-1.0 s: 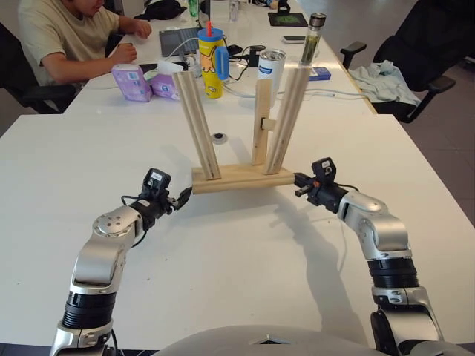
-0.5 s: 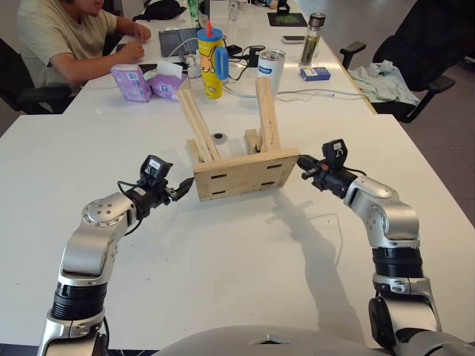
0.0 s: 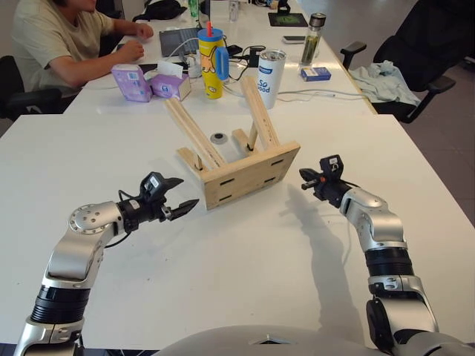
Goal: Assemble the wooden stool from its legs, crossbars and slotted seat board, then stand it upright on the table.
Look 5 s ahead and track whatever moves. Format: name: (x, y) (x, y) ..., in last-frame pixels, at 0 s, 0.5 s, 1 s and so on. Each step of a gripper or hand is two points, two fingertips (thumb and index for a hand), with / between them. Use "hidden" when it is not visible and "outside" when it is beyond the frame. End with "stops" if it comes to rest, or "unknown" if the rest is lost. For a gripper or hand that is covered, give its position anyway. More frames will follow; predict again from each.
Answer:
wooden stool: (235, 151) (235, 151) (235, 151) (242, 122) (206, 112) (169, 101) (169, 101) (138, 90) (142, 85) (145, 85) (146, 84)
left gripper: (183, 180)/(199, 200) (204, 183)/(220, 203) (207, 181)/(215, 190) (200, 112)/(206, 113) (135, 83)/(142, 82) (71, 55)/(78, 50) (190, 138)/(200, 141) (99, 136)/(114, 142) (68, 118)/(90, 118) (154, 101)/(174, 101) (177, 108)/(198, 108)
right gripper: (299, 170)/(301, 174) (291, 171)/(292, 175) (293, 174)/(295, 177) (299, 174)/(301, 178) (292, 178)/(292, 182) (284, 182)/(284, 186) (282, 182)/(282, 186) (270, 182)/(271, 186) (268, 177)/(269, 180) (260, 132)/(260, 136) (267, 133)/(267, 138)
human hand on the left: (138, 43)/(143, 48) (139, 44)/(144, 48) (139, 44)/(144, 48) (139, 43)/(144, 48) (138, 43)/(144, 48) (138, 42)/(143, 48) (136, 44)/(141, 50) (117, 46)/(122, 51) (128, 44)/(133, 50) (130, 44)/(136, 50) outside
human hand on the right: (140, 34)/(148, 38) (144, 32)/(151, 33) (143, 32)/(151, 33) (143, 33)/(151, 35) (143, 32)/(151, 33) (142, 30)/(150, 31) (144, 32)/(152, 33) (130, 33)/(138, 34) (139, 32)/(147, 33) (144, 32)/(152, 33) (145, 32)/(153, 33)

